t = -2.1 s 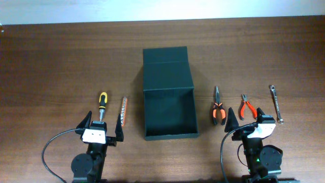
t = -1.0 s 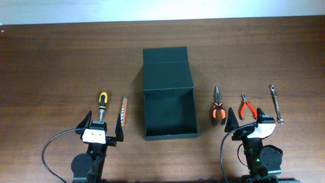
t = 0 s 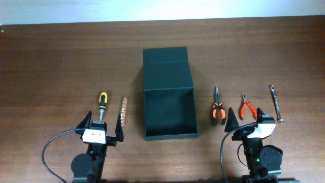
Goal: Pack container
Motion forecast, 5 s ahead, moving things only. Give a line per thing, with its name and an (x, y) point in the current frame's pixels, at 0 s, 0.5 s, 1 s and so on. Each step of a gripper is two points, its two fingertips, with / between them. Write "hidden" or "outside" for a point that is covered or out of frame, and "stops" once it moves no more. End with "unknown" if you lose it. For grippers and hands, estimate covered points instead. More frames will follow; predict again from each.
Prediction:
robot's right gripper: (231, 109)/(256, 109) (231, 109)/(256, 109) (251, 107)/(282, 111) (269, 111)/(309, 109) (235, 101)/(264, 95) (241, 92)/(270, 85) (284, 83)/(315, 85) (286, 86)/(313, 88) (279, 86)/(305, 88) (275, 91)/(300, 91) (275, 94)/(299, 94)

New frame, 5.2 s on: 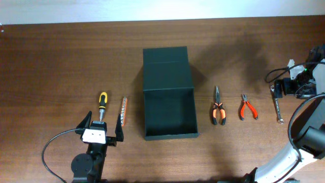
robot's right gripper: (275, 97)/(299, 98) (274, 99)/(298, 101) (271, 99)/(295, 100) (268, 94)/(291, 94) (265, 98)/(288, 98) (265, 98)/(288, 97) (265, 97)/(287, 97) (264, 97)/(287, 96) (268, 96)/(280, 96) (271, 96)/(277, 96) (274, 96)/(275, 96)

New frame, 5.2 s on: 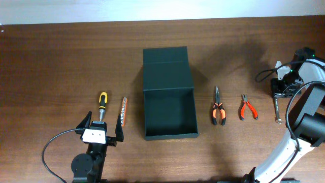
silver ring wrench: (277, 104) (275, 84) (231, 62) (205, 80) (180, 98) (178, 103) (173, 112) (171, 111) (169, 110) (170, 112) (171, 115)
robot's right gripper: (274, 96)/(275, 96) (272, 79)/(272, 79) (221, 53)/(221, 53) (169, 76)/(169, 76) (170, 92)/(170, 92) (168, 97)/(168, 97) (162, 107)/(162, 107) (158, 108)/(158, 108) (158, 106)/(158, 106) (161, 108)/(161, 108) (161, 110)/(161, 110)

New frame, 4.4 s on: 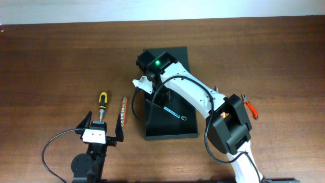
silver ring wrench: (170, 111) (171, 115) (172, 116) stops
robot's right gripper: (159, 106)/(159, 106) (162, 111)/(162, 110) (162, 113)/(163, 112) (163, 116)/(167, 111) (160, 86)/(175, 66) (235, 63)/(269, 52) (261, 89)/(293, 89) (242, 93)/(267, 89) (240, 103)/(262, 99) (248, 103)/(270, 101) (244, 104)/(266, 103)

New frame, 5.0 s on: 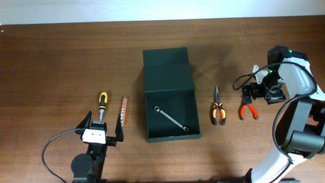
robot's right gripper: (244, 104)/(266, 103) (241, 97)/(263, 97) (238, 105)/(259, 105) (237, 106)/(258, 106) (238, 104)/(259, 103) (239, 105)/(259, 103) (238, 106)/(258, 103) (238, 106)/(258, 103) (238, 106)/(258, 103) (241, 104)/(255, 102) (243, 104)/(252, 102)

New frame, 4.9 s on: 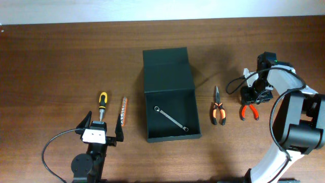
small red-handled cutting pliers: (249, 108) (250, 108) (251, 108) (251, 98) (245, 71) (197, 88) (187, 100) (182, 107) (180, 111) (180, 113) (180, 114)
robot's right gripper: (243, 104)/(253, 102) (245, 103)/(249, 103) (245, 103)/(248, 103) (247, 91)/(249, 91) (238, 64)/(240, 64) (188, 83)/(189, 82) (174, 93)/(174, 92) (174, 103)/(174, 102) (172, 106)/(173, 105) (172, 108)/(172, 107) (172, 112)/(174, 108)

